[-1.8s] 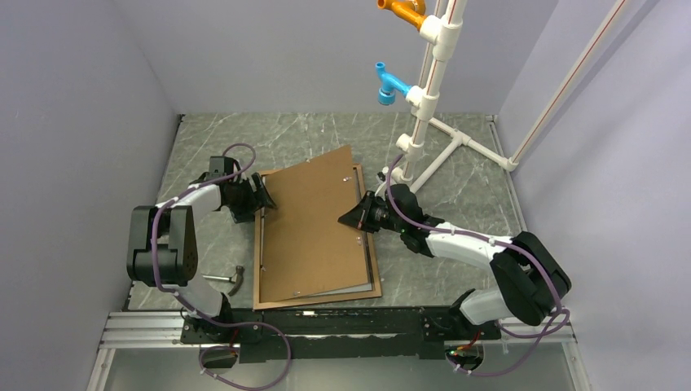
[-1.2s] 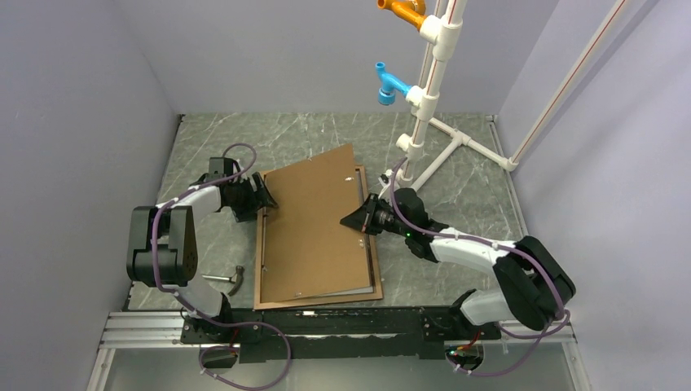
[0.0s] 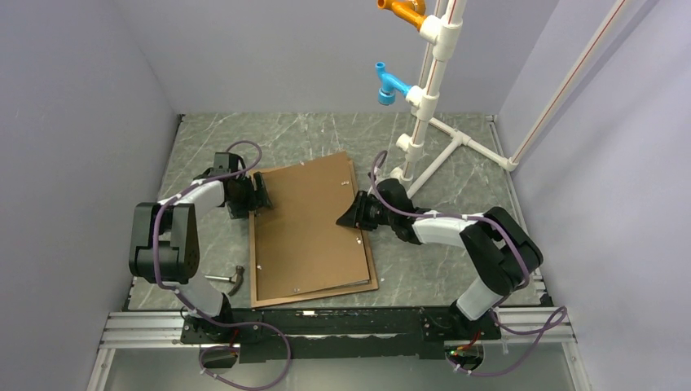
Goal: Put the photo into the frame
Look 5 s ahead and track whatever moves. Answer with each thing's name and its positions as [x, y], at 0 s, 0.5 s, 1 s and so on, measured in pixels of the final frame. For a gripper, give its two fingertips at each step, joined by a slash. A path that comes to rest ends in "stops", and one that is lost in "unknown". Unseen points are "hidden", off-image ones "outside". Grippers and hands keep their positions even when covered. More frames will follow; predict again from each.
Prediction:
brown backing board: [309, 227] [310, 233] [309, 232] [308, 231] [308, 230] [308, 230] [310, 232] [313, 234] [315, 236] stops
robot's left gripper: [252, 215]/[273, 207] [256, 215]/[277, 207] [258, 214]/[279, 208] [259, 214]/[280, 209] [256, 212]/[278, 209] [255, 212]/[278, 209] [258, 212]/[280, 209] [260, 214]/[283, 210] [263, 215]/[285, 211] stops
robot's right gripper: [338, 225]/[343, 225] [338, 243]/[351, 242] [338, 246]/[354, 242] [337, 246]/[354, 243] [333, 245]/[353, 241] [329, 245]/[354, 239] [331, 247]/[358, 241] [333, 246]/[362, 240] [337, 246]/[366, 239] [352, 250]/[381, 242] [356, 238]/[385, 234]

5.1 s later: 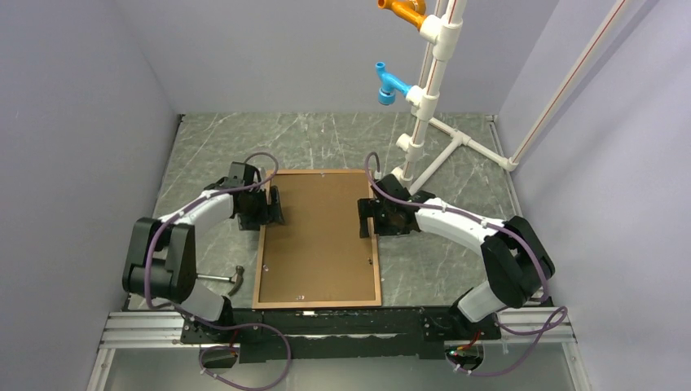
robot's left gripper: [261, 228]/[284, 222] [251, 257]/[275, 250] [256, 257]/[280, 251] [256, 257]/[281, 251] [255, 248]/[276, 241] [256, 238]/[270, 234] stops
robot's right gripper: [361, 235]/[388, 233] [365, 257]/[388, 255] [365, 268]/[380, 264] [361, 269]/[385, 261] [321, 227]/[347, 218] [319, 188]/[339, 186] [308, 178]/[324, 176] [311, 174]/[326, 172] [306, 176]/[321, 174] [298, 188]/[311, 184] [315, 185]/[330, 182]

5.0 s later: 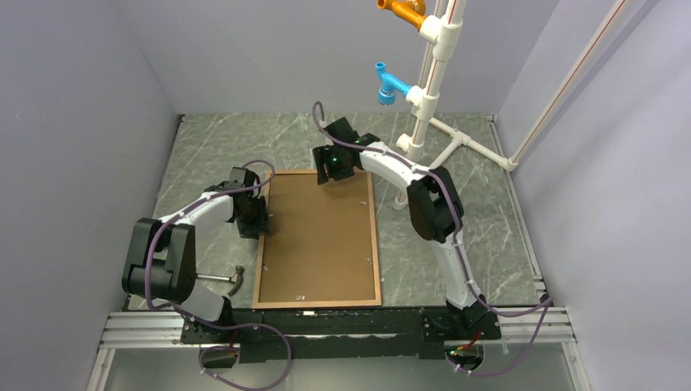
robot's left gripper: [259, 237]/[270, 234] [259, 237]/[270, 234] [258, 237]/[270, 234] [248, 230]/[273, 223] [248, 260]/[272, 252] [251, 270]/[268, 262] [260, 263]/[261, 262] [260, 262]/[262, 262] [256, 266]/[273, 259] stops
robot's right gripper: [319, 183]/[335, 180] [338, 189]/[355, 187] [335, 191]/[353, 188] [335, 220]/[357, 213] [336, 253]/[356, 241] [336, 255]/[357, 244] [336, 255]/[356, 245] [333, 255]/[357, 244] [348, 248]/[377, 240] [368, 262]/[391, 255] [374, 260]/[379, 259]

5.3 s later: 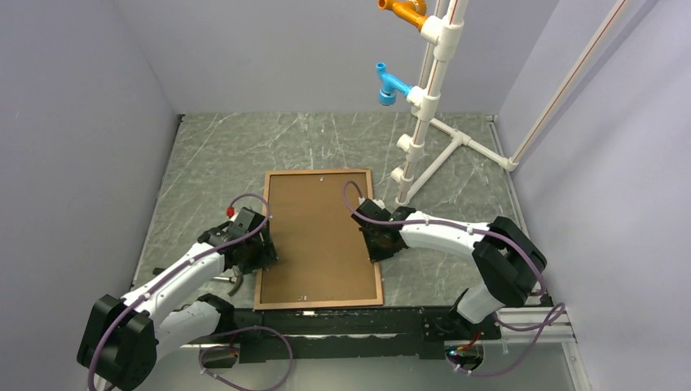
robot's left gripper: [252, 270]/[275, 261] [249, 251]/[275, 238] [251, 230]/[275, 220] [254, 223]/[271, 216] [255, 217]/[268, 213] [244, 240]/[267, 232] [246, 257]/[268, 247] [246, 257]/[265, 249] stops
robot's right gripper: [376, 258]/[378, 258] [370, 257]/[388, 253] [365, 256]/[387, 253] [364, 257]/[385, 254] [360, 251]/[383, 248] [360, 246]/[387, 241] [341, 230]/[366, 225] [341, 206]/[366, 203] [350, 197]/[356, 196] [352, 195]/[357, 195] [346, 195]/[361, 194]

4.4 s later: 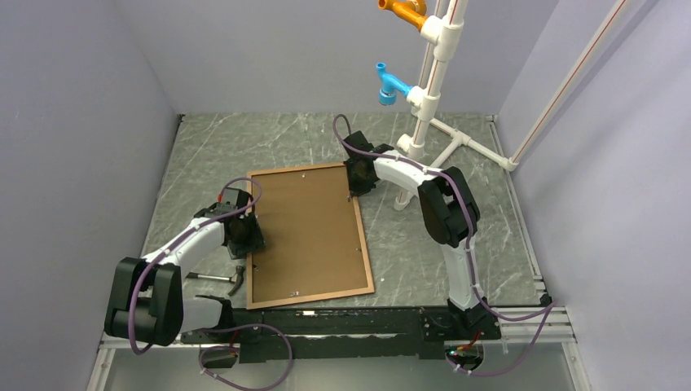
robot's left gripper: [248, 256]/[263, 249] [248, 255]/[263, 249] [248, 255]/[263, 249] [249, 255]/[263, 249] [251, 254]/[263, 249] [252, 254]/[262, 250] [253, 253]/[261, 250] [262, 256]/[269, 254] [257, 277]/[282, 268] [256, 248]/[283, 239] [253, 233]/[279, 221]
robot's right gripper: [354, 195]/[356, 195] [347, 195]/[361, 194] [345, 197]/[358, 196] [354, 195]/[355, 195] [346, 192]/[361, 190] [347, 194]/[361, 192] [354, 194]/[356, 194] [347, 182]/[349, 182] [323, 186]/[347, 178] [340, 207]/[368, 201] [361, 279]/[388, 274]

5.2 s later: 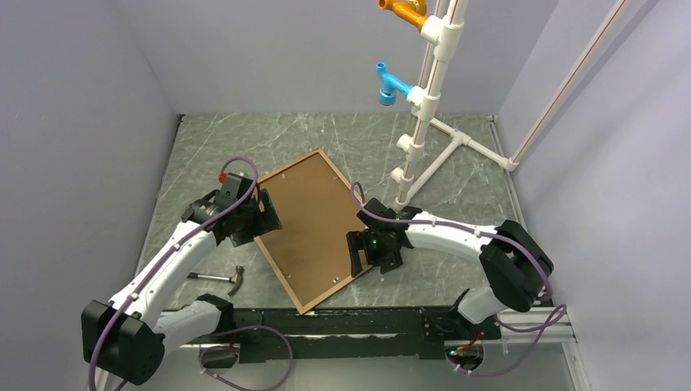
wooden picture frame: [316, 226] [305, 223] [289, 225] [283, 226] [282, 226] [281, 226] [292, 223] [296, 223] stops
brown backing board: [316, 226] [305, 223] [289, 225] [283, 226] [282, 226] [281, 226] [292, 223] [296, 223] stops
robot's left gripper: [254, 238]/[280, 226] [254, 238]/[280, 226] [249, 240]/[275, 228] [246, 244]/[272, 232] [247, 245]/[273, 233] [247, 246]/[272, 234] [233, 246]/[258, 234] [216, 245]/[240, 230] stops
robot's right gripper: [353, 275]/[380, 271] [344, 266]/[367, 263] [347, 239]/[352, 238] [353, 232]/[376, 230] [331, 235]/[354, 235] [340, 233]/[352, 232] [359, 201]/[365, 200] [362, 216]/[385, 213] [358, 228]/[375, 225] [368, 225]/[369, 225] [373, 220]/[374, 219]

